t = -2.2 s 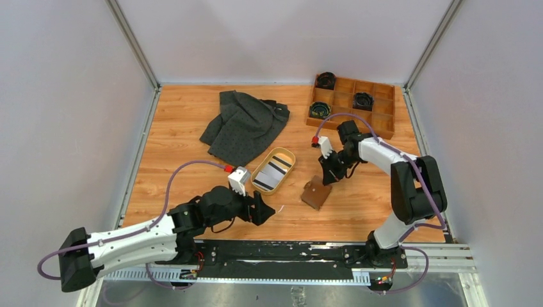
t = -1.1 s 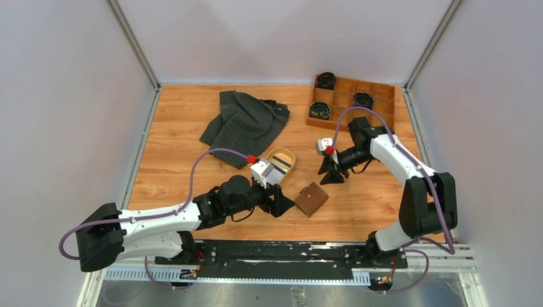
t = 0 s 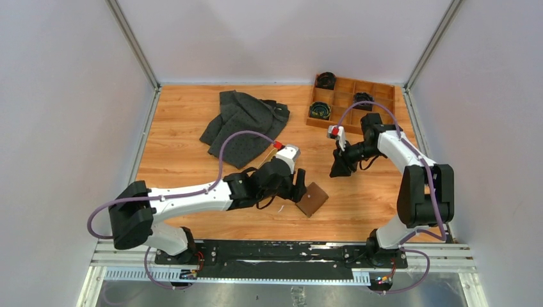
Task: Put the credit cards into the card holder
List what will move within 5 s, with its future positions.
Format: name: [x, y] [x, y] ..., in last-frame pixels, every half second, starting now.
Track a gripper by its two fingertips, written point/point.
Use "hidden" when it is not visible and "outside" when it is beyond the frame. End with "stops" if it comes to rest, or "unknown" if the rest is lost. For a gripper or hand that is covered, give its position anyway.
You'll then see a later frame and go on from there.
robot's left gripper: [290, 182]/[306, 189] [298, 182]/[311, 188] [302, 184]/[308, 188] [305, 186]/[305, 186] [298, 183]/[298, 183] [301, 182]/[301, 182] [302, 184]/[302, 184] [305, 188]/[305, 188] [303, 188]/[304, 188] [294, 178]/[305, 185] [295, 183]/[302, 187]
robot's right gripper: [330, 175]/[332, 170] [330, 176]/[331, 171] [330, 177]/[331, 172] [330, 177]/[331, 172] [325, 176]/[326, 172] [312, 189]/[313, 188] stops

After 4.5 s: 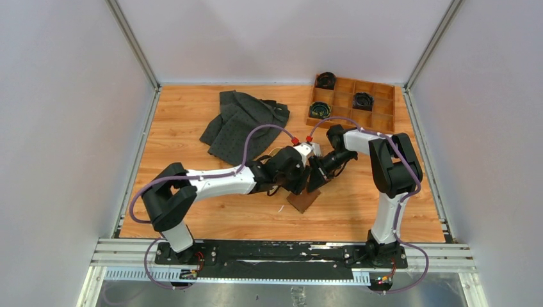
robot's left gripper: [293, 179]/[305, 187] [296, 183]/[301, 187] [296, 185]/[300, 187] [298, 186]/[298, 186] [299, 186]/[299, 186] [299, 188]/[299, 188] [300, 189]/[300, 189] [303, 189]/[303, 189] [305, 188]/[305, 188] stops
robot's right gripper: [308, 191]/[310, 191] [308, 191]/[310, 191] [308, 191]/[310, 191] [308, 191]/[309, 191] [308, 191]/[309, 191] [302, 190]/[303, 190] [303, 190]/[304, 191] [306, 187]/[308, 187] [321, 184]/[321, 176] [331, 208]/[321, 187] [327, 206]/[315, 184]

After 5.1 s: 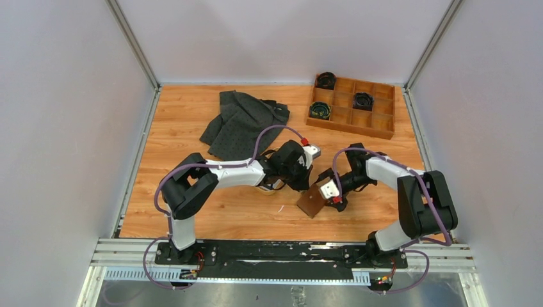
robot's left gripper: [309, 188]/[309, 188] [310, 186]/[310, 186] [311, 189]/[311, 189] [309, 191]/[309, 191] [308, 193]/[308, 193] [309, 194]/[309, 194] [310, 195]/[310, 195] [309, 195]/[310, 195] [300, 184]/[308, 190] [293, 185]/[303, 193] [296, 187]/[301, 191]
robot's right gripper: [325, 205]/[314, 184] [322, 207]/[313, 193] [321, 206]/[313, 195] [319, 205]/[312, 195] [318, 204]/[311, 195] [318, 204]/[311, 195] [318, 204]/[311, 195] [317, 203]/[310, 195] stops

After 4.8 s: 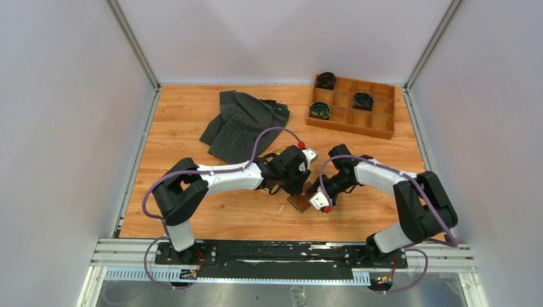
robot's left gripper: [296, 187]/[301, 191] [297, 188]/[300, 190] [300, 188]/[300, 188] [301, 191]/[301, 191] [302, 194]/[302, 194] [303, 195]/[303, 195] [305, 196]/[305, 196] [307, 197]/[307, 197] [299, 184]/[305, 189] [284, 165]/[302, 179] [297, 177]/[311, 191]
robot's right gripper: [315, 200]/[308, 193] [315, 200]/[308, 193] [315, 200]/[308, 193] [315, 200]/[308, 193] [315, 200]/[308, 193] [315, 200]/[308, 193] [314, 200]/[308, 193] [315, 200]/[308, 192] [321, 204]/[313, 194] [323, 204]/[317, 188] [323, 187]/[323, 181]

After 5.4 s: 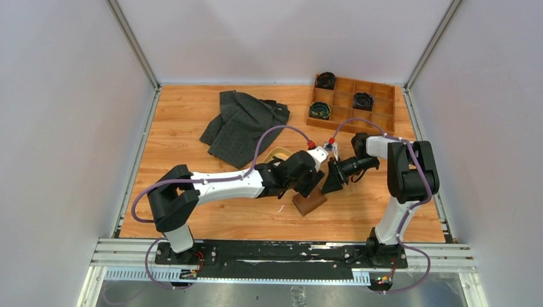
robot's left gripper: [301, 174]/[313, 186] [301, 182]/[310, 192] [300, 186]/[307, 193] [302, 188]/[306, 191] [304, 187]/[307, 190] [304, 188]/[306, 190] [305, 189]/[305, 189] [307, 192]/[307, 192] [307, 194]/[307, 194] [309, 195]/[309, 195] [311, 196]/[311, 196]
robot's right gripper: [321, 192]/[323, 189] [320, 191]/[322, 187] [320, 191]/[322, 188] [320, 191]/[322, 188] [320, 190]/[322, 188] [320, 190]/[322, 188] [321, 190]/[322, 188] [319, 192]/[320, 190] [321, 188]/[324, 184] [333, 213]/[327, 191] [330, 220]/[322, 199]

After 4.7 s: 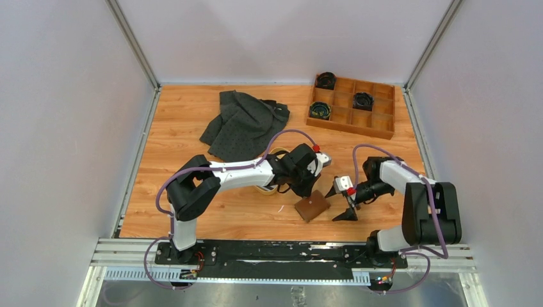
robot's left gripper: [310, 196]/[310, 196] [311, 197]/[311, 197] [311, 198]/[311, 198] [309, 199]/[309, 199] [308, 200]/[308, 200] [308, 199]/[308, 199] [307, 201]/[307, 201] [307, 201]/[307, 201] [308, 201]/[308, 201] [307, 194]/[308, 194] [297, 193]/[304, 199]
robot's right gripper: [333, 220]/[325, 198] [327, 221]/[318, 201] [322, 217]/[315, 203] [320, 215]/[313, 204] [323, 210]/[315, 196] [320, 209]/[314, 200] [318, 207]/[312, 199] stops

